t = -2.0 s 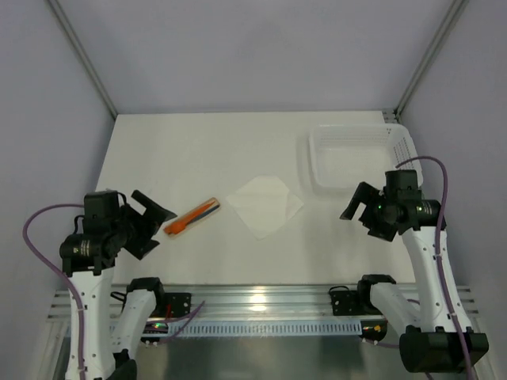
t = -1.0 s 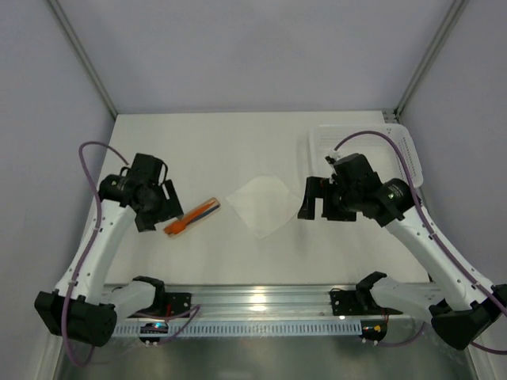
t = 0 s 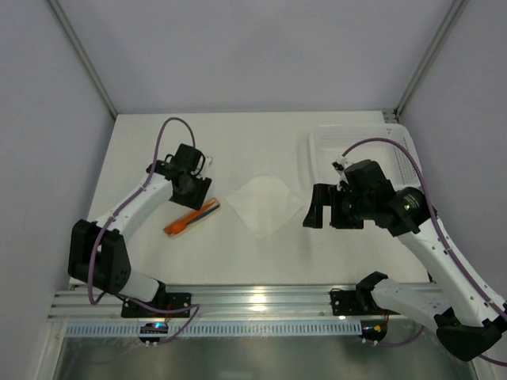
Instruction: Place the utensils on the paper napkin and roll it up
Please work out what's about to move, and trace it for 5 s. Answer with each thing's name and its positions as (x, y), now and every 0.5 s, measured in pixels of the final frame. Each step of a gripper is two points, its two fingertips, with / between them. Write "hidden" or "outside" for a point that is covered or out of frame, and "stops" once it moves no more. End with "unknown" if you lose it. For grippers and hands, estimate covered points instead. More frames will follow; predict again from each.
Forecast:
robot's left gripper: (185, 204)/(199, 209) (193, 209)/(203, 214) (196, 211)/(202, 214) stops

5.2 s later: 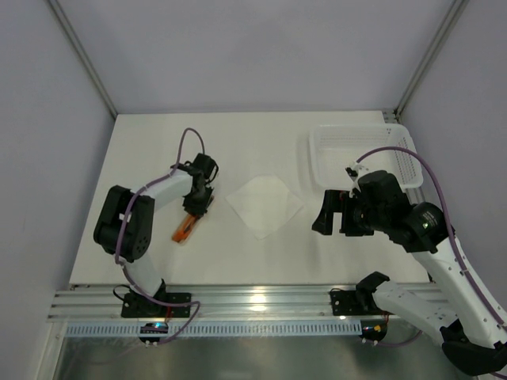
orange plastic spoon: (193, 218) (193, 218) (193, 218) (193, 218) (195, 212) (202, 202) (219, 199) (241, 201) (255, 201) (260, 200) (261, 200)
dark blue chopstick: (197, 217) (196, 217) (196, 218) (196, 218) (197, 211) (203, 202) (216, 198) hidden hidden hidden hidden
robot's left gripper: (196, 216)/(200, 217) (197, 216)/(199, 217) (196, 217)/(197, 217) (196, 216)/(197, 217) (193, 215)/(193, 215) (209, 197)/(210, 197) (222, 199)/(223, 199) (247, 202)/(247, 203) (256, 204)/(256, 205) (261, 202)/(261, 203) (263, 203)/(263, 203)
robot's right gripper: (314, 226)/(341, 227) (315, 227)/(342, 227) (316, 227)/(343, 228) (316, 228)/(344, 228) (317, 229)/(344, 229) (316, 227)/(344, 227) (318, 221)/(345, 222) (320, 221)/(348, 223) (327, 218)/(355, 222) stops

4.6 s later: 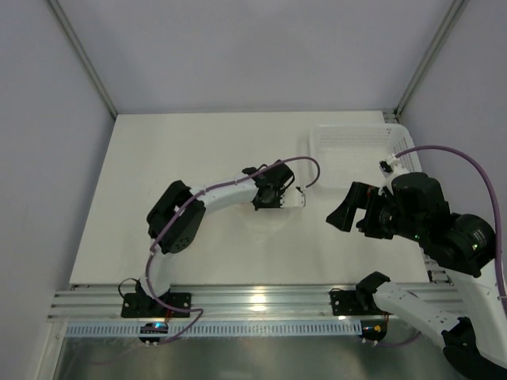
robot's left gripper: (262, 203)/(262, 203) (263, 203)/(263, 203) (263, 202)/(263, 203) (263, 201)/(263, 205) (263, 199)/(263, 204) (264, 201)/(264, 206) (262, 203)/(262, 205) (260, 201)/(260, 207) (260, 195)/(260, 202) (255, 187)/(258, 196) (194, 185)/(206, 190)

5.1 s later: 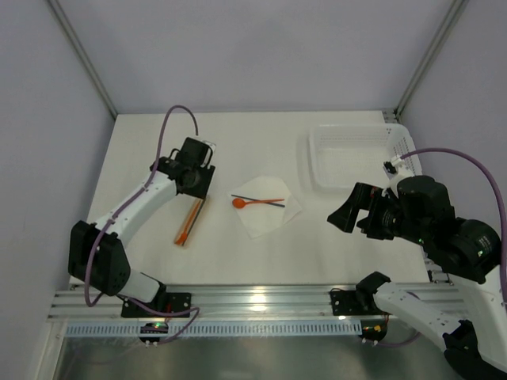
orange plastic fork: (189, 222) (189, 222) (189, 222) (189, 222) (189, 222) (190, 222) (190, 222) (189, 222) (187, 215) (208, 207) (237, 208)
orange plastic knife: (189, 221) (189, 221) (189, 221) (189, 221) (189, 221) (191, 220) (191, 220) (190, 221) (188, 213) (210, 205) (240, 206)
robot's left gripper: (189, 190)/(202, 194) (186, 208)/(195, 210) (189, 212)/(197, 215) (191, 214)/(198, 217) (192, 216)/(199, 219) (194, 217)/(197, 217) (193, 217)/(195, 217) (192, 218)/(192, 218) (190, 211)/(190, 211) (220, 195)/(220, 195) (249, 212)/(249, 212)

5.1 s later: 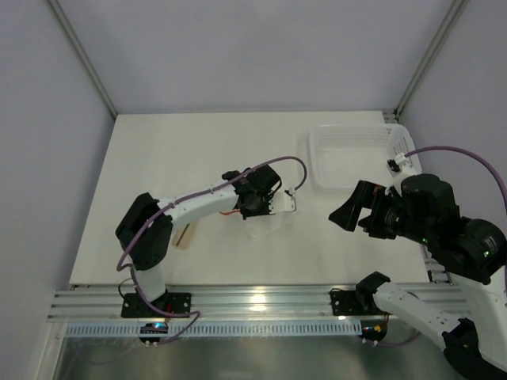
orange plastic fork: (245, 208) (255, 205) hidden hidden hidden hidden hidden (260, 200) stops
orange plastic knife: (247, 207) hidden hidden hidden hidden hidden hidden (262, 199) stops
robot's left gripper: (252, 212)/(252, 212) (261, 208)/(261, 208) (264, 205)/(264, 205) (268, 200)/(268, 202) (267, 199)/(267, 202) (265, 198)/(265, 205) (263, 196)/(263, 203) (264, 184)/(266, 193) (206, 174)/(220, 183) (185, 185)/(202, 189) (184, 208)/(191, 210)
robot's right gripper: (331, 215)/(358, 221) (329, 218)/(356, 224) (329, 218)/(356, 225) (329, 218)/(356, 225) (329, 219)/(356, 226) (329, 219)/(356, 226) (329, 219)/(356, 226) (328, 220)/(355, 226) (325, 219)/(353, 225) (308, 207)/(336, 211) (306, 206)/(334, 209)

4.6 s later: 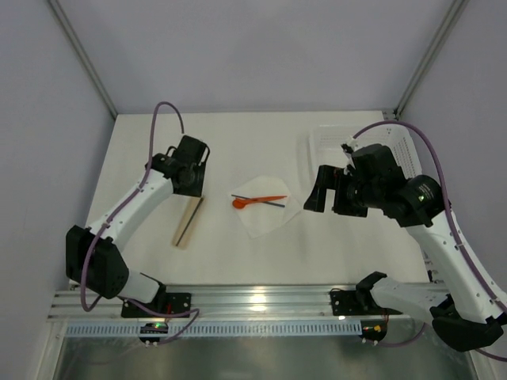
dark blue chopstick: (189, 222) (189, 222) (189, 222) (189, 222) (189, 222) (190, 214) (203, 204) (228, 206) hidden hidden hidden
robot's left gripper: (179, 191)/(195, 194) (186, 209)/(194, 210) (188, 214)/(195, 215) (189, 217)/(195, 218) (191, 217)/(192, 217) (188, 212)/(188, 212) (219, 195)/(219, 195) (246, 207)/(246, 207) (257, 204)/(257, 205) stops
robot's right gripper: (306, 206)/(334, 209) (307, 206)/(334, 209) (309, 207)/(337, 210) (309, 207)/(337, 210) (309, 207)/(337, 210) (309, 206)/(337, 210) (310, 204)/(338, 207) (311, 199)/(338, 204) (318, 200)/(344, 207) (325, 204)/(351, 211) (327, 204)/(352, 212)

